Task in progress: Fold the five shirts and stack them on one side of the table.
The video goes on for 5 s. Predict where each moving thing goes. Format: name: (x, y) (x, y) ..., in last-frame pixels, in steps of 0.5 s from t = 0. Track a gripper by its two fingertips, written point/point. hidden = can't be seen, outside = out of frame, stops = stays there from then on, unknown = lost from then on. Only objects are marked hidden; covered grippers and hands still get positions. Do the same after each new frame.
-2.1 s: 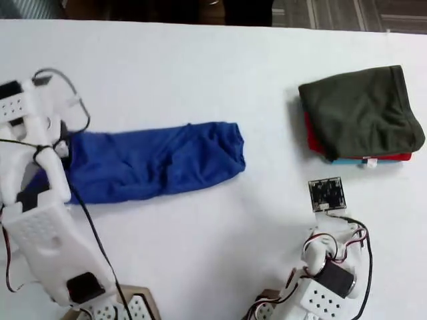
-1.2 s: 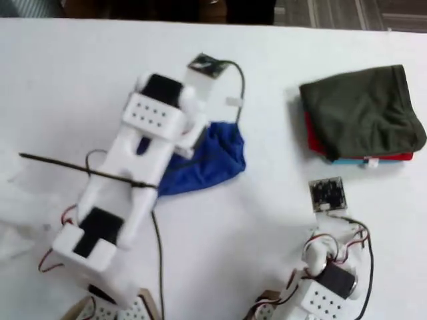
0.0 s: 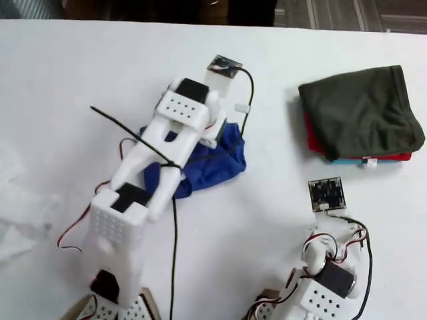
left gripper: (202, 125)/(218, 131) (153, 115)/(169, 119) (161, 140)/(172, 143) (209, 145)/(219, 149) (223, 132)/(232, 137) (217, 130)/(227, 135) (237, 153)/(246, 159) (237, 146)/(246, 152) (217, 113)/(227, 117) (222, 109)/(232, 113) (229, 112)/(242, 118)

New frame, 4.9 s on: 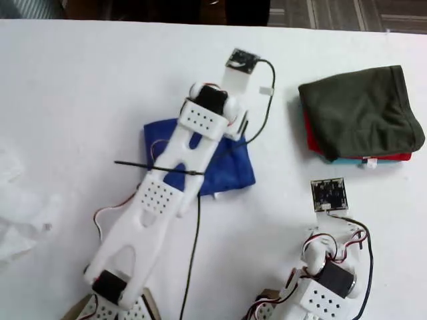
left gripper: (225, 111)/(238, 117) (243, 115)/(255, 123) (240, 127)/(252, 135) (237, 138)/(250, 146) (176, 120)/(191, 127) (89, 170)/(107, 170) (77, 195)/(95, 195) (79, 199)/(97, 198) stops
right gripper: (317, 221)/(324, 220) (317, 221)/(324, 220) (317, 221)/(324, 220) (317, 221)/(324, 220) (317, 221)/(324, 220) (318, 220)/(329, 218) (292, 188)/(335, 168) (260, 140)/(303, 124) (223, 121)/(258, 111) (212, 131)/(244, 120) (216, 129)/(221, 127)

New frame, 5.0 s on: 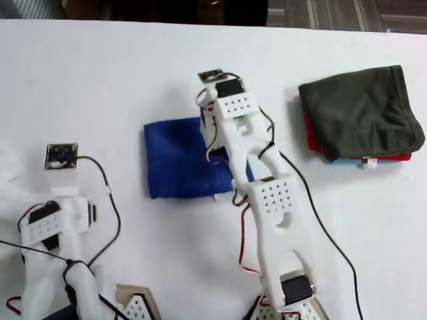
blue shirt: (197, 156) (198, 156) (244, 137) (315, 118) (358, 110) (359, 110) (365, 113) stops
right gripper: (216, 129)/(221, 127) (217, 130)/(222, 127) (248, 120)/(253, 116) (312, 109)/(317, 105) (368, 96)/(374, 92) (368, 95)/(373, 91) (382, 101)/(388, 97) (389, 86)/(405, 81) (380, 84)/(400, 81) (387, 86)/(407, 85) (399, 88)/(419, 89)

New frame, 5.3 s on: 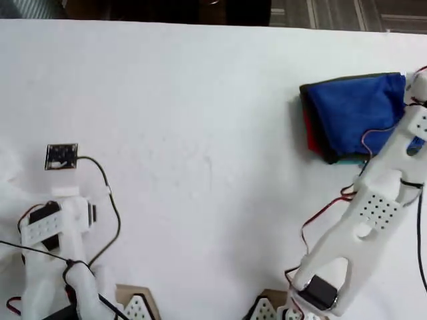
left gripper: (79, 200)/(97, 199) (79, 200)/(97, 199) (79, 200)/(97, 199) (79, 200)/(97, 199) (79, 200)/(97, 199) (79, 200)/(97, 199) (79, 200)/(97, 199) (79, 200)/(97, 199) (70, 196)/(90, 195) (50, 198)/(76, 197) (39, 203)/(59, 202)
right gripper: (406, 89)/(426, 91) (415, 122)/(426, 127) (417, 115)/(426, 119) (375, 112)/(391, 113) (348, 117)/(366, 116) (338, 122)/(357, 121) (322, 132)/(342, 129) (288, 181)/(305, 177) (281, 196)/(297, 192) stops

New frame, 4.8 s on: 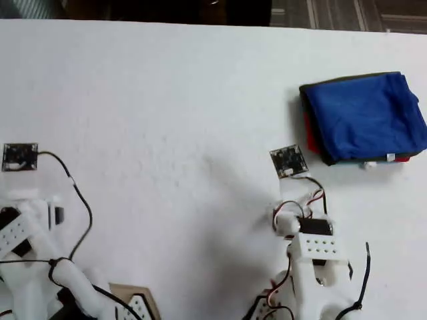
white shirt: (20, 208) (20, 208) (23, 199) (85, 156) (124, 148) (122, 176) (118, 180) (117, 180) (113, 181) (115, 180) (121, 176)
left gripper: (37, 202)/(67, 201) (41, 203)/(47, 203) (43, 177)/(49, 177) (83, 126)/(90, 127) (80, 125)/(87, 125) (54, 169)/(59, 168) (41, 196)/(46, 194) (41, 204)/(47, 203) (41, 204)/(47, 203) (45, 203)/(50, 201) (51, 191)/(56, 189)
right gripper: (281, 196)/(296, 192) (281, 196)/(296, 192) (281, 196)/(296, 192) (281, 196)/(296, 192) (281, 196)/(296, 192) (277, 197)/(293, 192) (239, 196)/(254, 188) (181, 194)/(195, 180) (161, 187)/(169, 179) (172, 171)/(178, 166) (203, 151)/(210, 146)

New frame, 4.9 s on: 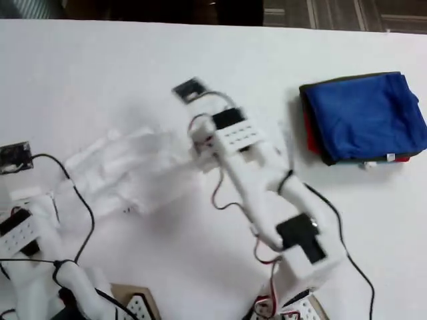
left gripper: (49, 201)/(54, 199) (59, 151)/(65, 150) (39, 172)/(71, 165) (51, 191)/(64, 191) (62, 206)/(69, 211) (57, 195)/(77, 204) (53, 192)/(76, 201) (47, 194)/(68, 200) (49, 196)/(68, 202) stops
right gripper: (198, 153)/(204, 150) (222, 141)/(238, 130) (197, 163)/(211, 151) (197, 164)/(211, 152) (197, 165)/(211, 152) (190, 181)/(205, 167) (174, 178)/(186, 165) (165, 167)/(173, 160) (166, 162)/(176, 154) (173, 165)/(187, 154) (169, 165)/(176, 159)

